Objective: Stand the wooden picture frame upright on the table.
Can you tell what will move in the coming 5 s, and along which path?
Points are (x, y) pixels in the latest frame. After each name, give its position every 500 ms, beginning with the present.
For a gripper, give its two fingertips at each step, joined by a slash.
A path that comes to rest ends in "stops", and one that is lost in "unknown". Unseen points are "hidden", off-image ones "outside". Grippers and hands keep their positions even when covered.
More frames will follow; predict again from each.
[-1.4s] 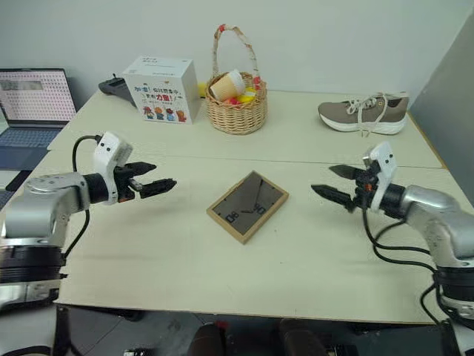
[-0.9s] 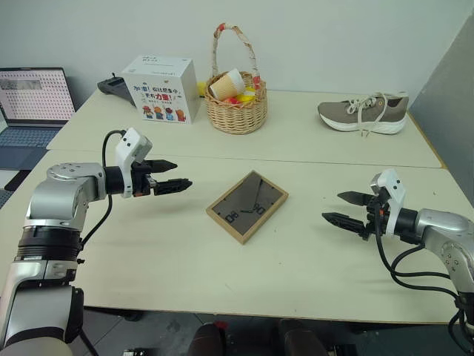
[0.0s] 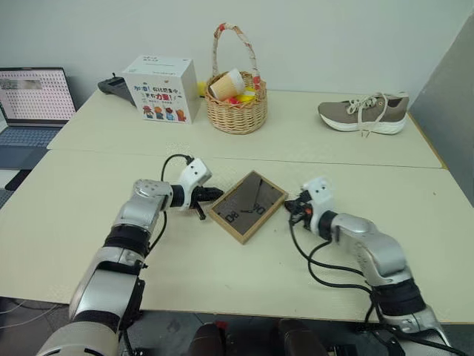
wooden picture frame: (247, 207) (248, 208) (249, 210) (244, 211) (231, 212) (223, 212) (218, 211) (224, 208) (225, 207) (230, 200) (238, 178)
left gripper: (224, 193)/(221, 195) (220, 214)/(217, 216) (215, 228)/(210, 231) (221, 227)/(215, 231) (244, 222)/(236, 228) (238, 222)/(231, 227) (234, 222)/(229, 227) (236, 219)/(235, 225) (233, 221)/(229, 226) (233, 220)/(229, 225) (229, 208)/(224, 213)
right gripper: (284, 203)/(286, 205) (274, 199)/(276, 201) (272, 202)/(275, 204) (266, 206)/(269, 207) (255, 207)/(258, 208) (273, 196)/(276, 198) (284, 190)/(286, 193) (281, 193)/(284, 194) (281, 192)/(284, 194) (280, 193)/(283, 195) (275, 168)/(278, 158)

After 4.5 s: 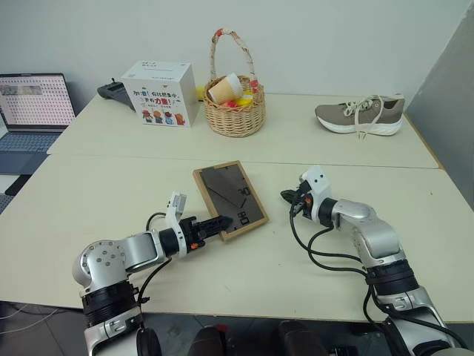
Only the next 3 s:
wooden picture frame: (230, 200) (238, 178) (241, 182) (239, 189) (247, 192) (255, 195) (262, 195)
left gripper: (233, 220)/(229, 225) (229, 208)/(224, 213) (232, 211)/(226, 214) (228, 217)/(223, 220) (233, 220)/(228, 222) (238, 222)/(232, 225) (233, 213)/(227, 219)
right gripper: (280, 193)/(283, 195) (275, 168)/(278, 158) (227, 175)/(238, 151) (286, 182)/(293, 160) (280, 179)/(287, 168) (274, 176)/(281, 176) (272, 171)/(278, 184)

